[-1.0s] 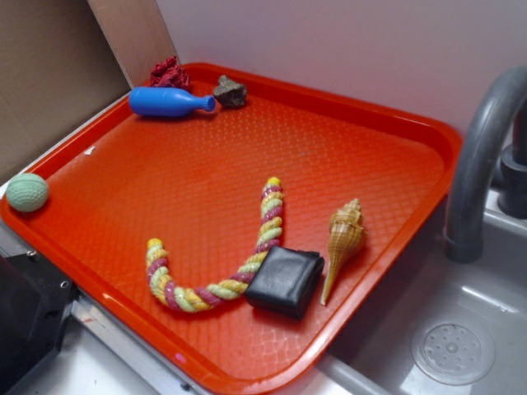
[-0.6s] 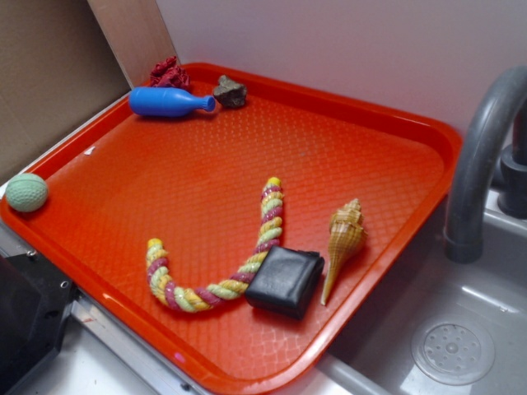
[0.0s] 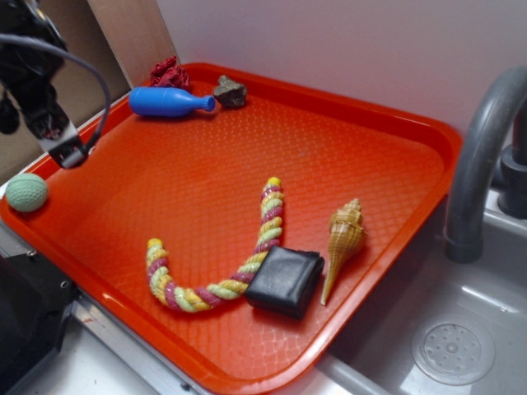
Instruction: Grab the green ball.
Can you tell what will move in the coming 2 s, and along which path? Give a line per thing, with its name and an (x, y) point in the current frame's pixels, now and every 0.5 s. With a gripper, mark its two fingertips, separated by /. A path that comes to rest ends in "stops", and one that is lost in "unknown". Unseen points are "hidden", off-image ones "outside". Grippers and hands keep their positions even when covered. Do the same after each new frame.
green ball: (27, 193) (27, 193) (25, 188) (20, 176) (14, 164)
robot's right gripper: (39, 91)/(71, 136) (37, 146)/(62, 184) (10, 159)/(36, 195) (16, 167)/(36, 198) (18, 140)/(35, 161)

